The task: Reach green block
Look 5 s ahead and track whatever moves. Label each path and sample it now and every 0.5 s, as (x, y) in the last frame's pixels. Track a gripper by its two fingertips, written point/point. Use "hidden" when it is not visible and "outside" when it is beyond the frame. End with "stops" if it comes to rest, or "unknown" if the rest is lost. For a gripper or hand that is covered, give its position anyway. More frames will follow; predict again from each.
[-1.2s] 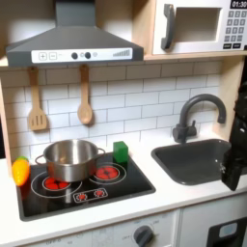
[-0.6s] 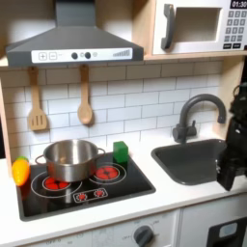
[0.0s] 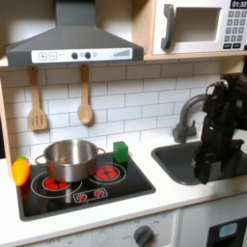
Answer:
gripper: (202, 180)/(223, 174) (186, 169)/(206, 163) (172, 163)/(190, 157) (157, 157)/(175, 151) (148, 151)/(165, 145) (139, 146)/(155, 141) (133, 143)/(150, 139) (122, 142)/(139, 138) (116, 143)/(133, 139) (114, 145)/(131, 142) (113, 147)/(130, 143)

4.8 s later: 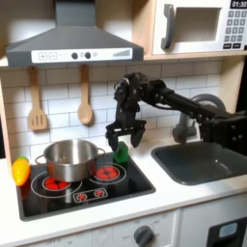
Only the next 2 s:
gripper: (113, 147)/(130, 143) (113, 150)/(129, 146) (111, 149)/(128, 145) (115, 150)/(132, 147) (113, 155)/(129, 152)

